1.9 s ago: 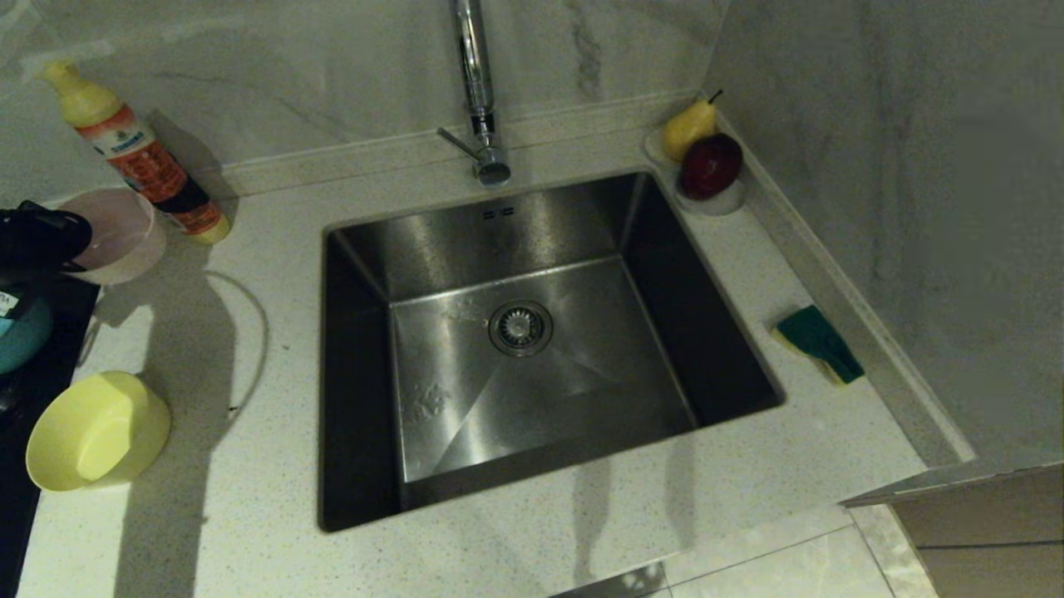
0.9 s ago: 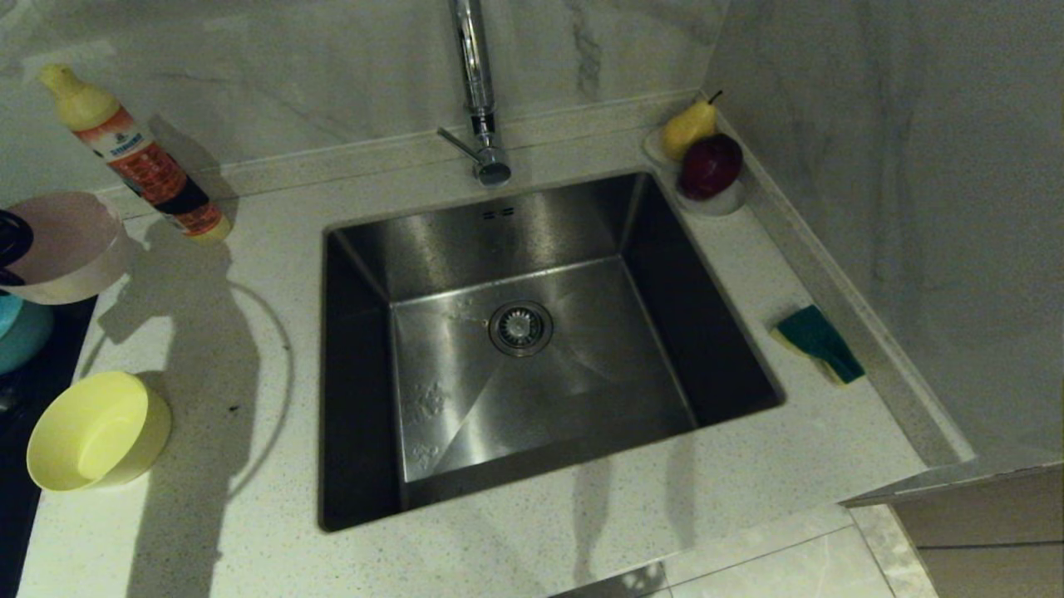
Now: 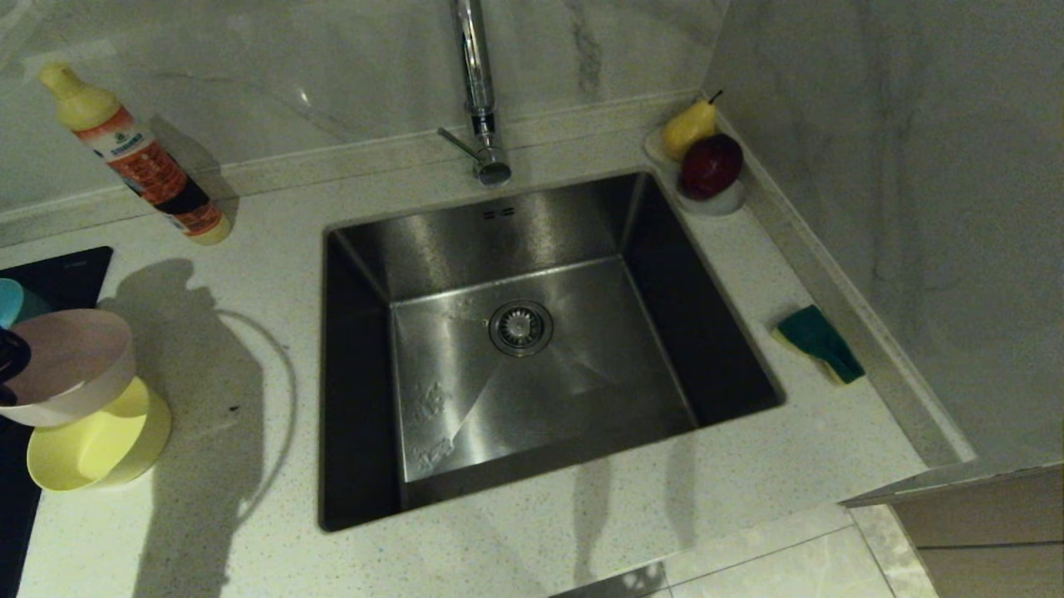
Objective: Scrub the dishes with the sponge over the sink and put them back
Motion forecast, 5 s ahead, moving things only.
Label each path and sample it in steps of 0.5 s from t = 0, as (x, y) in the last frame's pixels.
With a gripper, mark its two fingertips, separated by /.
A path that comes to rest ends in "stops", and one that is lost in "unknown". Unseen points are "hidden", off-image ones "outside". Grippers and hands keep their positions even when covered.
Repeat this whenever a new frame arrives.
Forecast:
pink bowl: (63, 367) (78, 367) (77, 386) (67, 415) (58, 443) (66, 440) (78, 437) (76, 437) (87, 442) stops
yellow bowl: (98, 432) (86, 461) (82, 470) (82, 469) (82, 468) (98, 452) (108, 446) stops
robot's left gripper: outside (19, 409)/(21, 408) (12, 392)/(14, 390) outside outside outside (30, 472)/(32, 470) (25, 472)/(26, 471) outside/(47, 453) outside/(28, 395) outside

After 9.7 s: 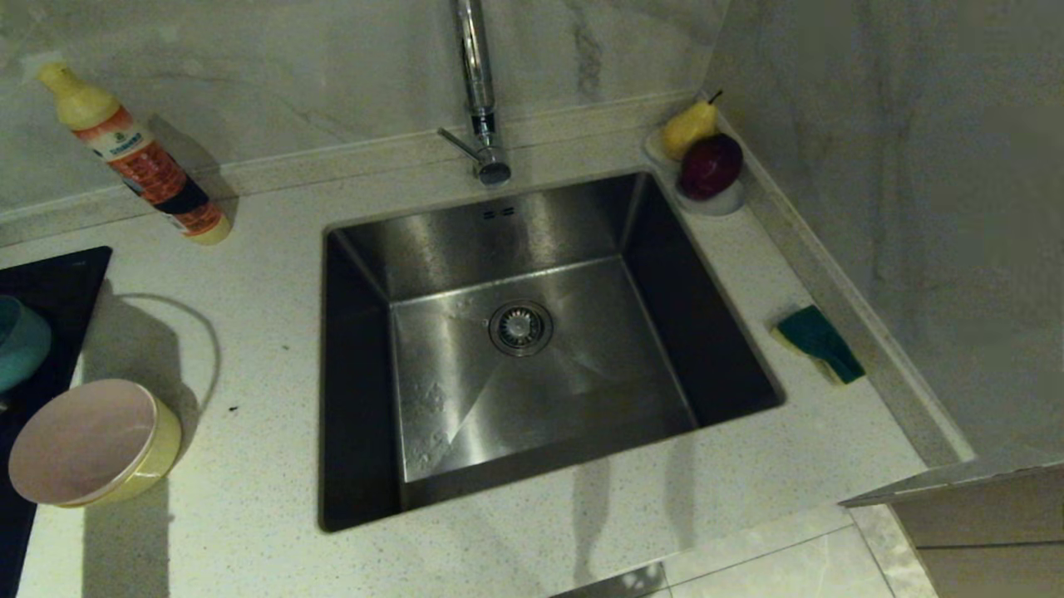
pink bowl: (87, 442) (87, 442) (87, 442) (87, 442) (87, 442) (88, 442) (89, 444) (84, 443) (72, 437) (56, 458) (39, 490)
yellow bowl: (106, 447) (106, 447) (106, 447) (106, 447) (106, 447) (106, 447) (106, 449) (98, 453) (78, 461) (65, 480) (55, 504)
blue bowl: (0, 344) (6, 333) (13, 322) (39, 336) (62, 358) (71, 369) (85, 369) (93, 364) (93, 376) (73, 390) (45, 404)
robot's left gripper: outside outside outside outside (9, 414)/(13, 412) (15, 406)/(19, 404) (36, 405)/(40, 403) (36, 393)/(40, 392) (39, 405)/(42, 404) (45, 410)/(48, 409) (15, 383)/(18, 381)

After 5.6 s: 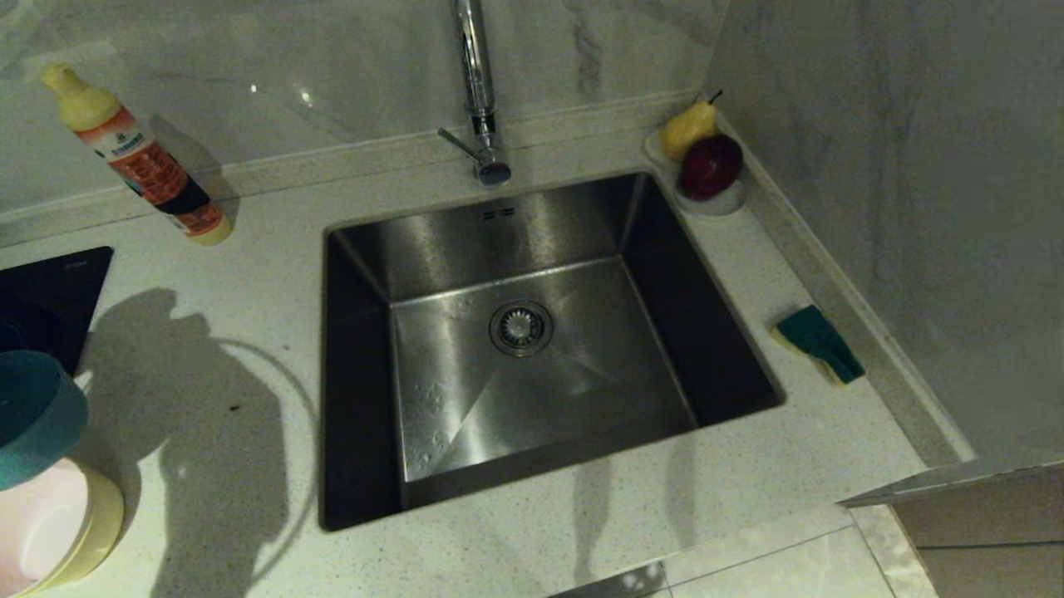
blue bowl: (12, 422) (8, 462) (5, 502) (8, 514) (11, 525) stops

